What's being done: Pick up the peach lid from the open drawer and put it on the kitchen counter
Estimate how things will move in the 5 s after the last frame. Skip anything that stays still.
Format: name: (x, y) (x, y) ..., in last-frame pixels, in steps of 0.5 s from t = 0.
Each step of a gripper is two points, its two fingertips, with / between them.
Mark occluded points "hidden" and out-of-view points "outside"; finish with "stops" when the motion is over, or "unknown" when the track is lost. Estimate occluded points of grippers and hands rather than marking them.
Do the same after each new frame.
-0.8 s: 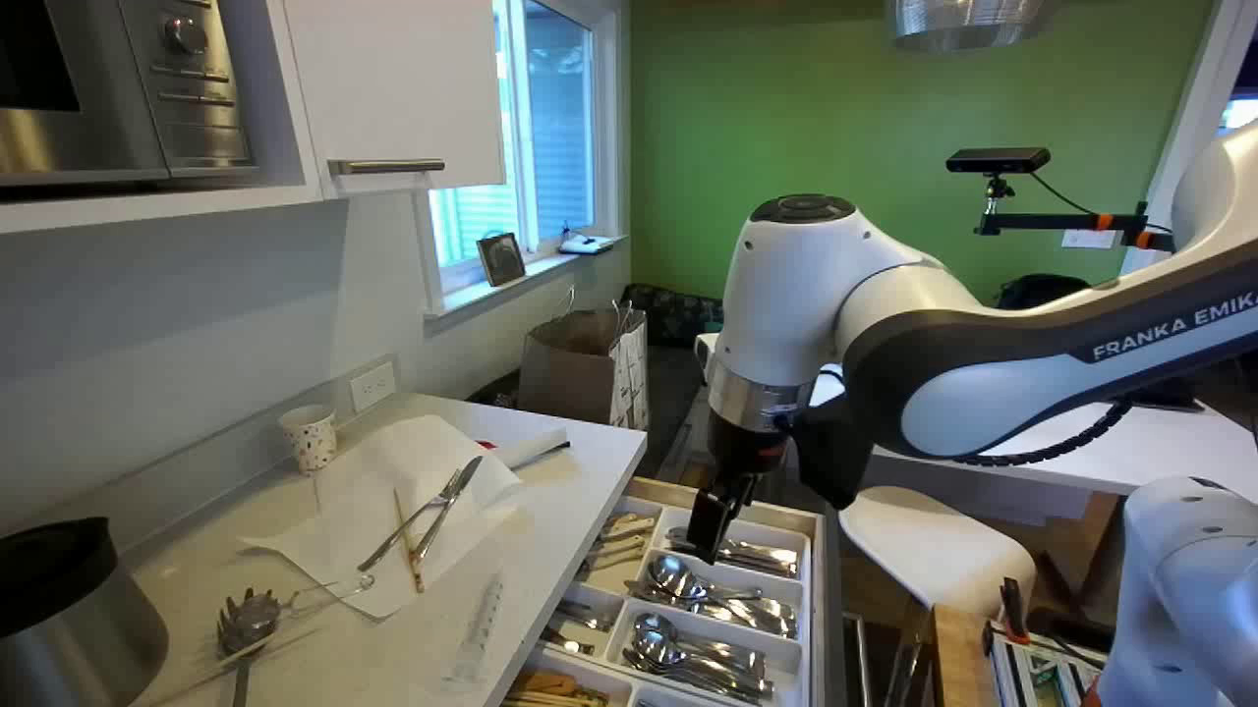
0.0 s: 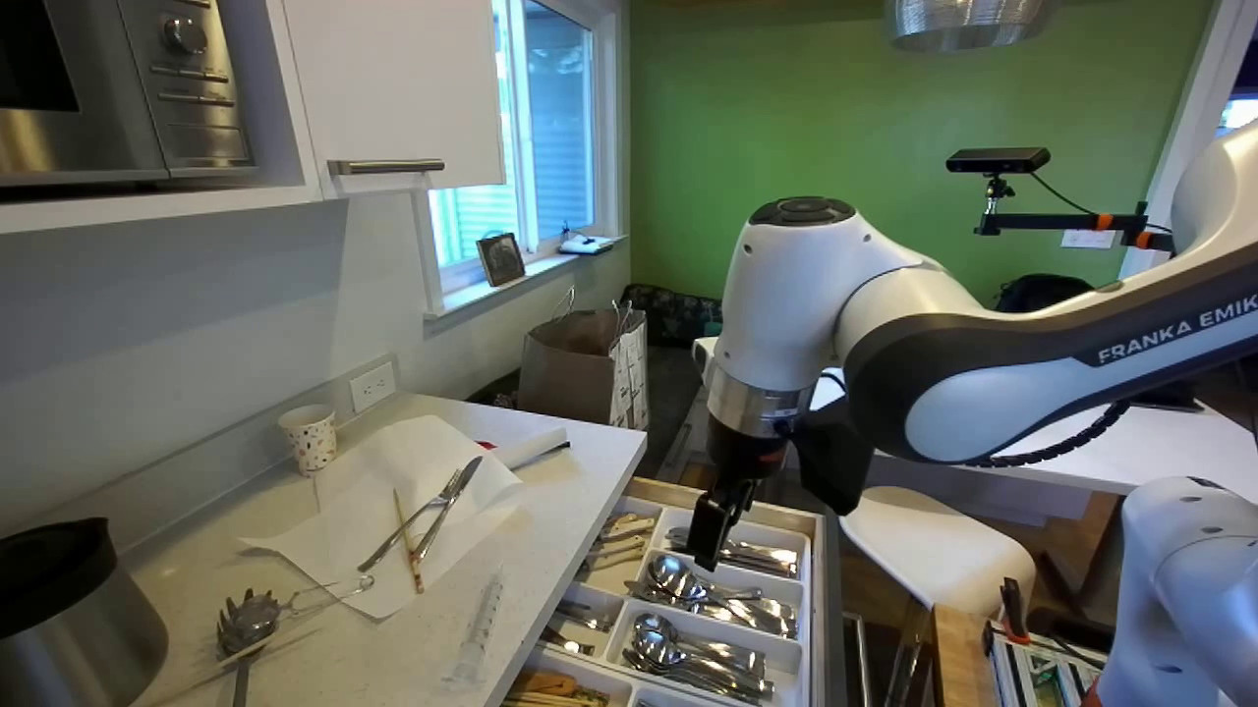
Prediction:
gripper: (738, 506)/(706, 561) (746, 623)/outside outside outside outside outside outside outside outside outside outside

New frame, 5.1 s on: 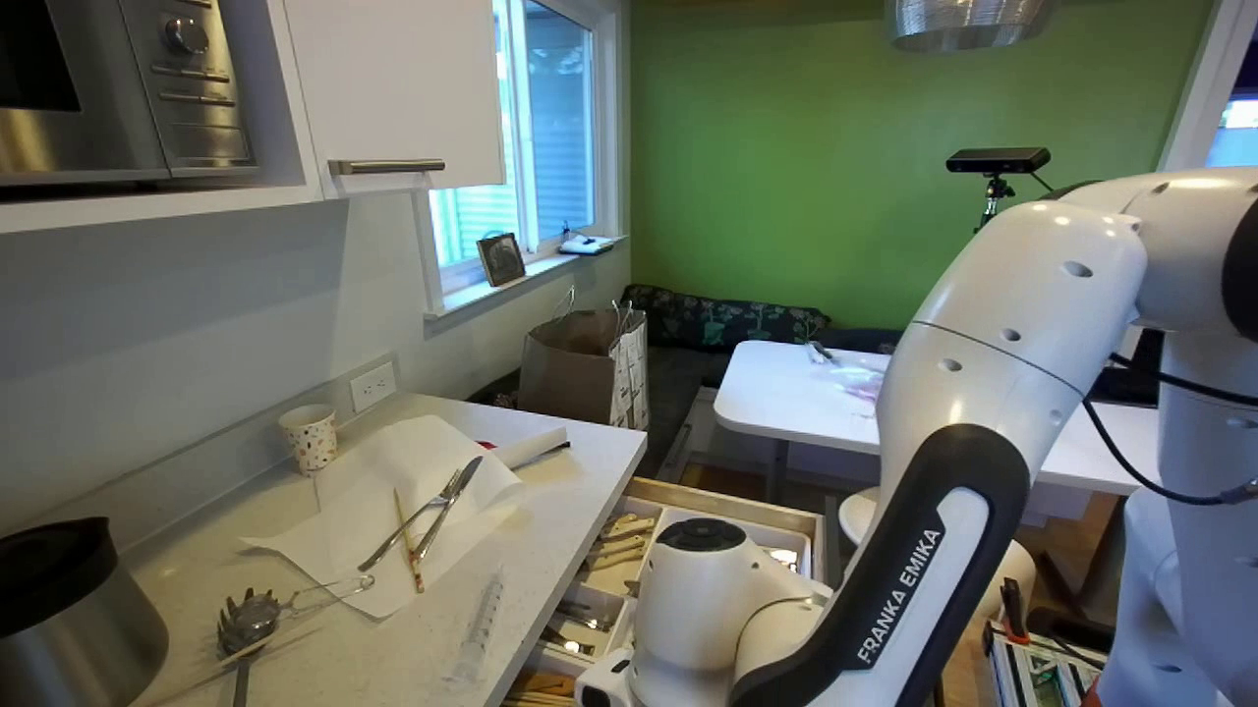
peach round lid: hidden hidden hidden hidden (413, 634) (383, 650) (363, 675) (358, 691) stops
gripper: outside outside outside (477, 685)/(471, 693) (452, 618)/(444, 621) (421, 634)/(412, 636) (398, 655)/(383, 657) (408, 650)/(345, 672) (470, 620)/(408, 680) (556, 574)/(531, 647) (620, 543)/(625, 612)

